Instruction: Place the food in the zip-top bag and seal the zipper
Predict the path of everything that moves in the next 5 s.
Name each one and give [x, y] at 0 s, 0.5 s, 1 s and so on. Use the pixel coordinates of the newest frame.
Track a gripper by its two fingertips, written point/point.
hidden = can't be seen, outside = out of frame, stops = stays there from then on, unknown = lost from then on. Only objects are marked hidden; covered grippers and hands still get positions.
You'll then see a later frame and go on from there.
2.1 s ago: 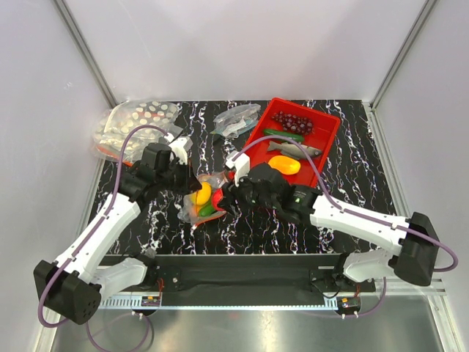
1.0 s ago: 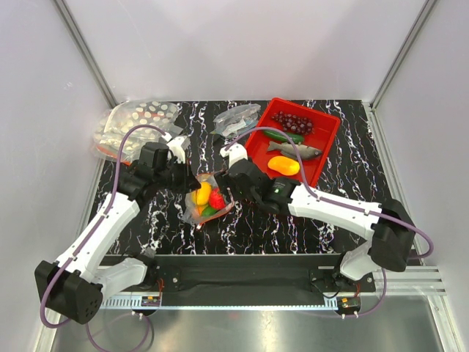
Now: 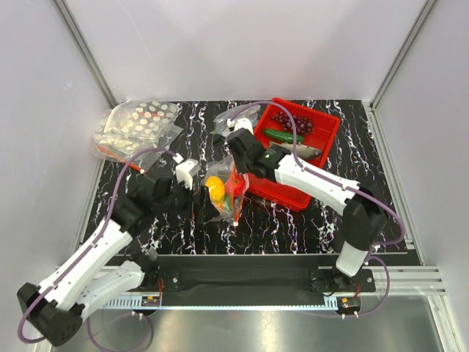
clear zip-top bag with orange zipper: [225, 190] [226, 185] [224, 182] [223, 182] [221, 185] [224, 197] [231, 210] [237, 219] [237, 223] [237, 227] [237, 228]
red tomato: [235, 186] [236, 181] [233, 180] [233, 180] [232, 182] [236, 195] [244, 211] [250, 224] [248, 230] [248, 235] [247, 235]
yellow lemon: [215, 188] [215, 185] [213, 183] [212, 182] [211, 186] [215, 196] [224, 207] [232, 215] [231, 219] stops
green and orange mango: [224, 204] [224, 201] [221, 198] [220, 198] [218, 204] [217, 216] [220, 226] [224, 232] [218, 235] stops
robot's left gripper: [200, 204]/[219, 213] [213, 211]/[233, 222] [220, 212]/[237, 230] [226, 213]/[235, 224] [225, 202]/[226, 202] [202, 203]/[202, 204] [231, 226]/[231, 227] [228, 213]/[228, 214] [222, 216]/[223, 216] [221, 221]/[221, 221] [221, 221]/[221, 221]
robot's right gripper: [242, 163]/[242, 163] [239, 158]/[239, 158] [235, 161]/[235, 161] [233, 162]/[233, 162] [236, 165]/[236, 165] [241, 167]/[245, 166] [259, 193]/[279, 186] [249, 204]/[260, 190] [241, 203]/[242, 182] [230, 230]/[225, 206] [224, 226]/[222, 205]

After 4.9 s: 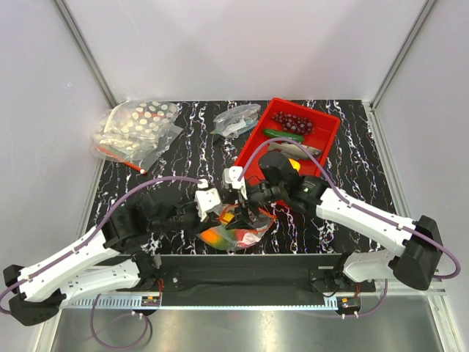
clear zip-top bag with orange zipper: [237, 228] [238, 230] [239, 230] [240, 232] [240, 234] [240, 235] [240, 235] [233, 226] [215, 213] [215, 208] [220, 205]
red tomato: [247, 235] [245, 235] [244, 239] [245, 242] [245, 244] [245, 246] [245, 246] [238, 238] [222, 227] [224, 221] [231, 218]
yellow lemon: [231, 221] [232, 225] [233, 224] [234, 226] [234, 229] [234, 230] [234, 229] [232, 223] [221, 211] [222, 205] [226, 203]
green and orange mango: [217, 238] [217, 236] [219, 235] [218, 235] [218, 235] [218, 237] [217, 238] [215, 226] [202, 217] [203, 213] [208, 213]
robot's left gripper: [221, 221]/[221, 221] [215, 210]/[220, 223] [211, 204]/[219, 219] [218, 213]/[219, 217] [219, 214]/[219, 214] [223, 216]/[223, 216] [222, 215]/[222, 215] [205, 199]/[205, 199] [177, 185]/[177, 185] [178, 183]/[178, 183] [188, 180]/[188, 180]
robot's right gripper: [225, 227]/[223, 203] [223, 216]/[223, 216] [226, 213]/[226, 213] [227, 213]/[227, 213] [228, 219]/[229, 212] [224, 219]/[223, 211] [222, 213]/[222, 213] [228, 210]/[228, 210] [247, 217]/[247, 217] [256, 212]/[256, 212] [258, 209]/[258, 209]

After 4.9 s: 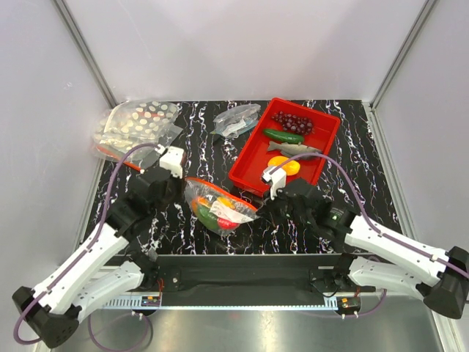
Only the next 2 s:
clear zip-top bag with orange zipper: [218, 206] [231, 198] [235, 199] stops
red tomato: [229, 219] [242, 208] stops
yellow lemon: [225, 205] [235, 197] [240, 197] stops
green and orange mango: [206, 213] [218, 209] [222, 206] stops
robot's left gripper: [186, 182]/[186, 182] [197, 173]/[197, 173] [193, 163]/[218, 164] [163, 165]/[191, 163] [143, 186]/[172, 185]
robot's right gripper: [258, 211]/[258, 211] [270, 193]/[270, 193] [266, 184]/[286, 178] [280, 166]/[305, 163] [313, 169]/[338, 174]

